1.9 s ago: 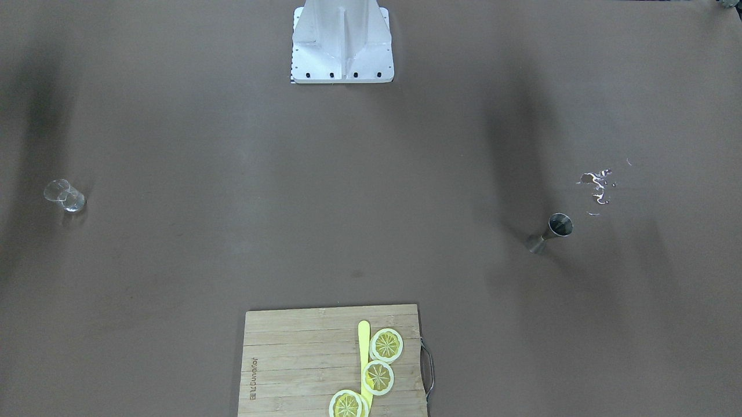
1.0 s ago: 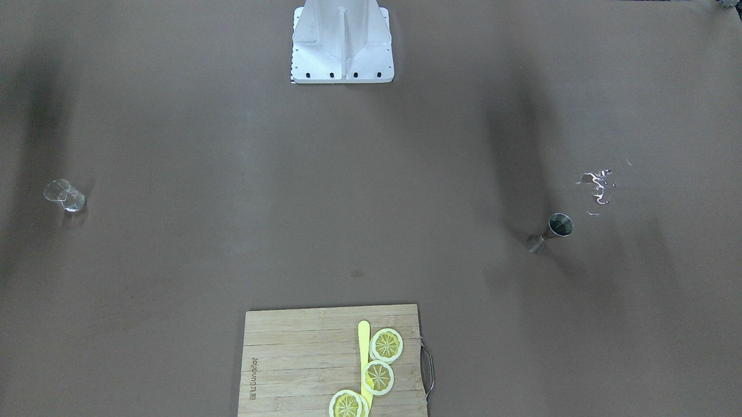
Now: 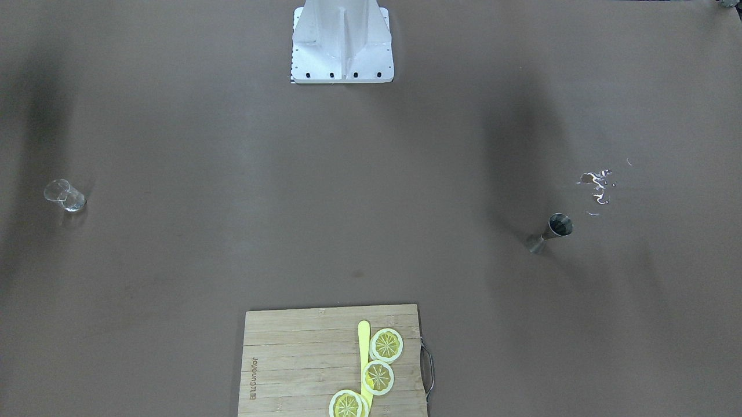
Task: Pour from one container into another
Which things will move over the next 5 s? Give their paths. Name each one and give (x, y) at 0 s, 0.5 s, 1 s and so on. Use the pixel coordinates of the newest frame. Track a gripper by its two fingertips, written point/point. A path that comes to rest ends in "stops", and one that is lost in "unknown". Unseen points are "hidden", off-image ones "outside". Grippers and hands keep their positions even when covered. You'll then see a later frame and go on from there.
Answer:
robot's left gripper: outside outside outside outside outside/(718, 175) (702, 195)/(657, 197) (654, 197)/(610, 202) (631, 198)/(589, 206) (616, 206)/(576, 216) (596, 217)/(558, 229) (586, 222)/(548, 235)
robot's right gripper: outside outside outside outside outside outside outside outside (1, 139)/outside (15, 142)/outside (31, 145)/outside

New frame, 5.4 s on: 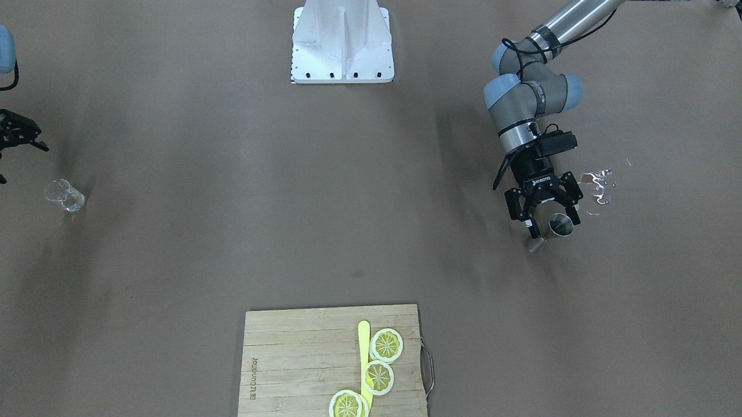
steel jigger: (551, 233) (551, 233) (551, 233) (551, 233) (552, 232) (554, 231) (552, 227) (544, 218) (536, 210) (518, 202) (484, 193)
robot's left gripper: (576, 226)/(539, 238) (561, 230)/(526, 241) (563, 230)/(530, 241) (569, 232)/(536, 244) (570, 236)/(541, 247) (565, 242)/(548, 249) (560, 245)/(552, 248) (560, 238)/(551, 241) (551, 227)/(542, 229) (524, 217)/(514, 219) (488, 209)/(478, 209)
robot's right gripper: (45, 149)/(6, 178) (43, 158)/(2, 186) (45, 183)/(5, 209) (55, 170)/(16, 199) (59, 157)/(22, 187) (54, 159)/(16, 187) (60, 170)/(24, 197) (71, 180)/(36, 209) (76, 189)/(40, 216) (90, 189)/(55, 215) (86, 194)/(49, 218)

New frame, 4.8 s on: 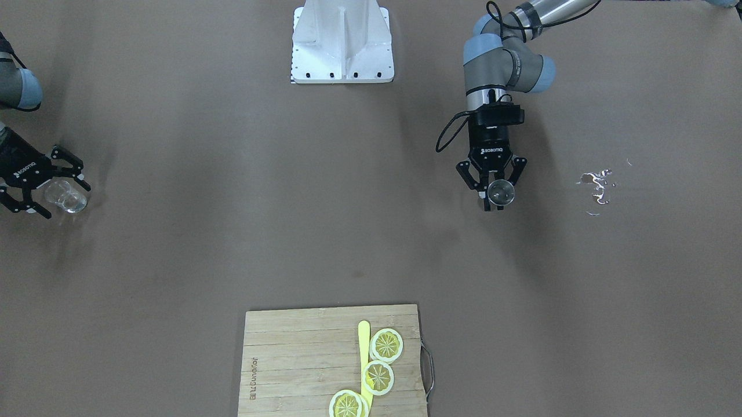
steel jigger: (496, 196) (457, 188) (418, 180) (385, 180) (358, 189) (334, 194) (318, 194) (304, 192) (297, 189) (289, 187) (284, 185)
small clear glass cup: (65, 196) (65, 196) (65, 196) (65, 196) (65, 196) (65, 196) (66, 196) (73, 197) (94, 201) (114, 206) (145, 200)
robot's left gripper: (501, 212)/(491, 212) (453, 201)/(444, 198) (415, 192)/(407, 187) (378, 201)/(372, 194) (349, 211)/(345, 204) (326, 211)/(324, 203) (308, 211)/(306, 203) (301, 210)/(299, 202) (292, 206)/(291, 198) (285, 203)/(283, 195) (280, 200)/(279, 192)
robot's right gripper: (90, 191)/(53, 216) (85, 199)/(45, 222) (90, 200)/(50, 221) (92, 196)/(52, 216) (95, 198)/(54, 216) (93, 200)/(59, 216) (88, 202)/(64, 213) (88, 199)/(67, 210) (98, 192)/(78, 205) (126, 202)/(108, 218) (171, 209)/(155, 228)

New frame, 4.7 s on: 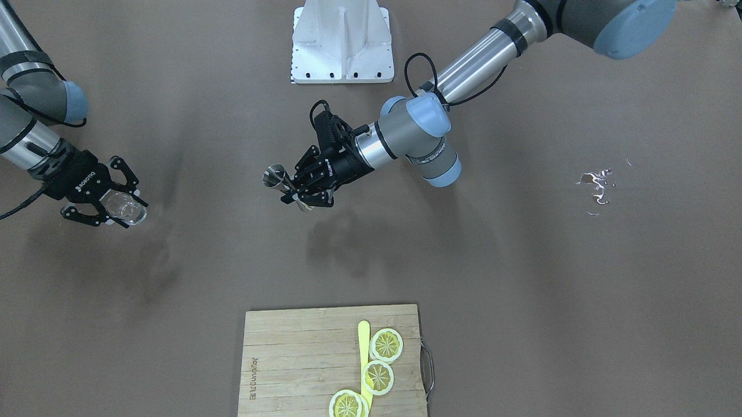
small clear glass cup: (123, 207) (161, 194) (194, 183) (214, 175) (226, 171) (234, 168) (243, 166) (243, 157) (243, 157) (247, 160) (252, 163)
robot's right gripper: (143, 208)/(126, 226) (190, 204)/(175, 223) (210, 181)/(197, 202) (230, 174)/(218, 195) (241, 172)/(231, 193) (247, 167)/(238, 188) (245, 163)/(236, 185) stops

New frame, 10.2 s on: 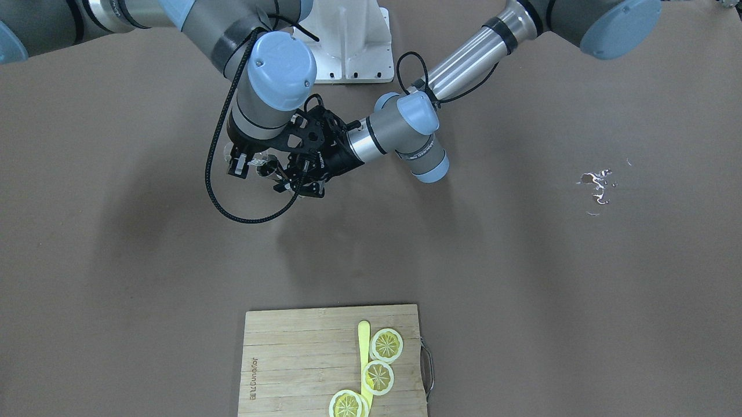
steel jigger: (278, 175) (278, 175) (278, 175) (277, 174) (283, 170) (293, 165) (302, 160) (344, 155) (390, 153) (434, 160) (478, 168)
small clear glass cup: (247, 156) (239, 153) (231, 149) (204, 156) (163, 158) (117, 158) (72, 158) (38, 179) (15, 199) (21, 207) (27, 216)
robot's left gripper: (275, 190)/(274, 182) (274, 189)/(273, 181) (274, 189)/(274, 181) (274, 188)/(273, 180) (271, 185)/(270, 177) (267, 181)/(266, 173) (294, 177)/(293, 169) (341, 169)/(339, 161) (388, 165)/(383, 157) (439, 186)/(431, 179) (482, 196)/(471, 192)
robot's right gripper: (242, 146)/(235, 168) (239, 141)/(233, 164) (230, 139)/(222, 161) (209, 154)/(196, 175) (157, 163)/(134, 180) (126, 158)/(97, 169) (98, 163)/(69, 172) (61, 177)/(31, 184) (31, 204)/(4, 212) (29, 217)/(1, 225) (42, 221)/(14, 229)

